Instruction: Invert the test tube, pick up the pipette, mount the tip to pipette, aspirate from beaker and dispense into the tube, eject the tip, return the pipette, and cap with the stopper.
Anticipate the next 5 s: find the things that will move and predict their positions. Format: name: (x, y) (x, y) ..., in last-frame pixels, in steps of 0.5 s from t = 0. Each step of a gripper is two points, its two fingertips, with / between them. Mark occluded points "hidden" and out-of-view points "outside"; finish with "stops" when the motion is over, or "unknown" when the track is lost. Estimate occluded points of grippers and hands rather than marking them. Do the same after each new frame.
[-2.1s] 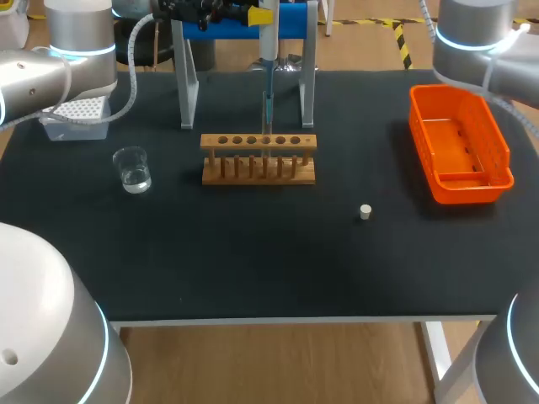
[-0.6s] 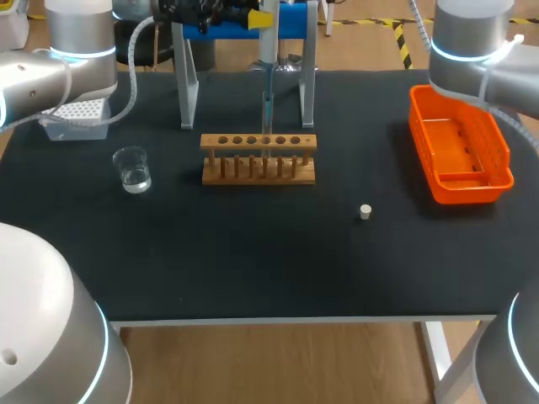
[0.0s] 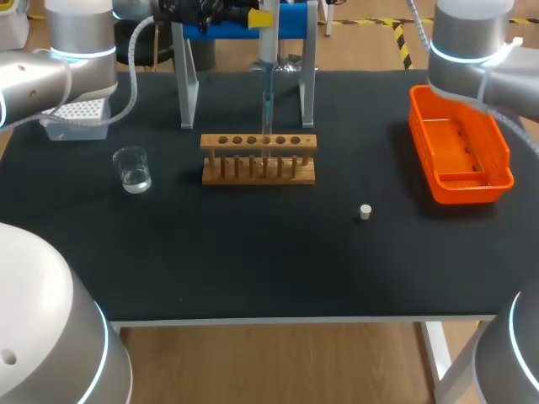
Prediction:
robot's right gripper: outside outside (332, 9)/outside (330, 79)/(331, 46) (298, 110)/(298, 77) (277, 122)/(275, 90) (261, 124)/(261, 94) (250, 133)/(251, 103) stops

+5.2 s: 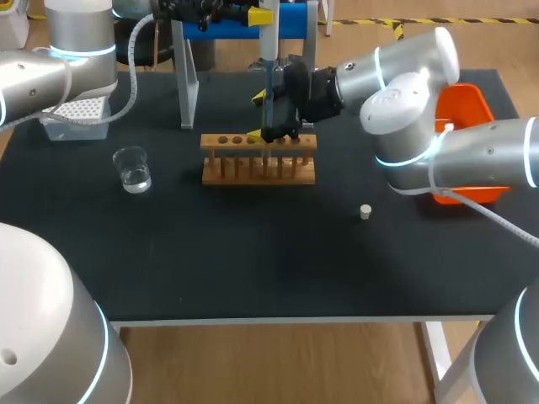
white and blue pipette with tip: (269, 35) (270, 30) (271, 25) (273, 18) (277, 11) (271, 5) (255, 11) (223, 65) (238, 85) (246, 91) (259, 102)
robot's left gripper: (278, 6)/(274, 13) (279, 0)/(275, 7) outside/(276, 1) outside outside outside outside (231, 38)/(229, 46) (248, 52)/(249, 61) (248, 53)/(250, 62) (266, 70)/(267, 79)

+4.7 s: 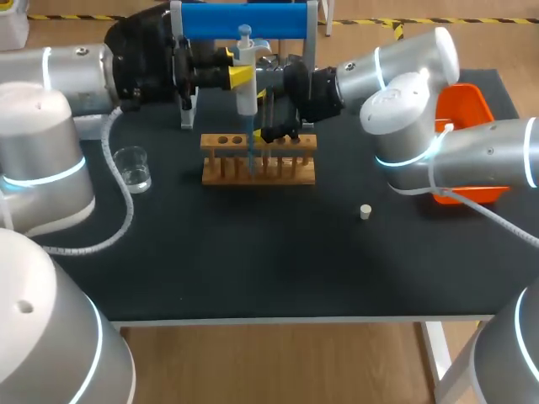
white and blue pipette with tip: (247, 93) (264, 104) stops
robot's left gripper: (252, 60)/(254, 69) (270, 72)/(271, 80) stops
robot's right gripper: (247, 136)/(251, 105) (247, 136)/(251, 105) (247, 136)/(251, 105) (273, 134)/(279, 103) (302, 132)/(309, 99) (326, 133)/(327, 97) (314, 129)/(313, 95) (286, 122)/(283, 89) (268, 118)/(266, 85) (260, 114)/(258, 85) (252, 108)/(251, 88)

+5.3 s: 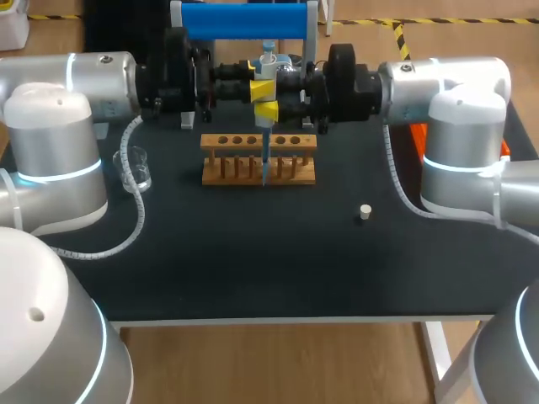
white and blue pipette with tip: (266, 105) (265, 104) (265, 104) (268, 104) (309, 99) (349, 90) (365, 85) (415, 70) (473, 58) (496, 60) (500, 60)
robot's left gripper: (272, 72)/(274, 81) (272, 72)/(274, 81) (273, 72)/(274, 81) (272, 65)/(275, 90) (271, 61)/(276, 94) stops
robot's right gripper: (251, 106)/(250, 91) (251, 106)/(249, 93) (251, 105)/(250, 96) (254, 107)/(252, 97) (298, 98)/(294, 89) (340, 89)/(335, 81) (342, 88)/(336, 80) (412, 67)/(405, 58) (471, 59)/(464, 50) (494, 57)/(488, 49) (496, 57)/(490, 49)

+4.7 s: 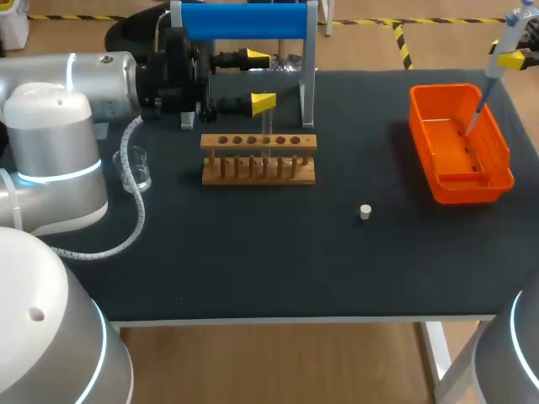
robot's left gripper: (271, 61)/(276, 94) (271, 61)/(276, 94) (271, 61)/(276, 94) (271, 61)/(276, 94) (271, 61)/(276, 94) (271, 61)/(276, 94) (286, 53)/(294, 87) (355, 25)/(365, 58) (418, 13)/(423, 31) (429, 22)/(429, 22) (429, 22)/(429, 22)

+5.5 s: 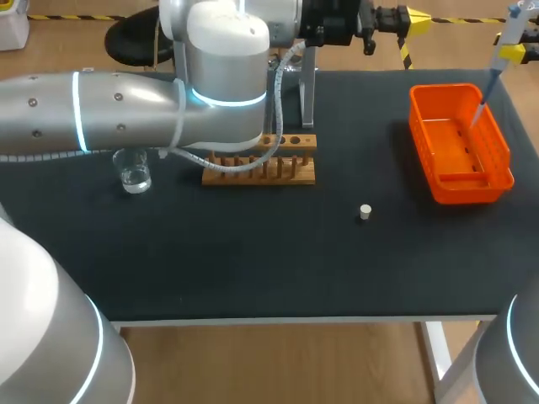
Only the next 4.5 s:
robot's left gripper: (432, 20)/(432, 20) (464, 8)/(464, 8) outside outside outside outside outside outside (521, 2)/(521, 2) (521, 5)/(521, 5)

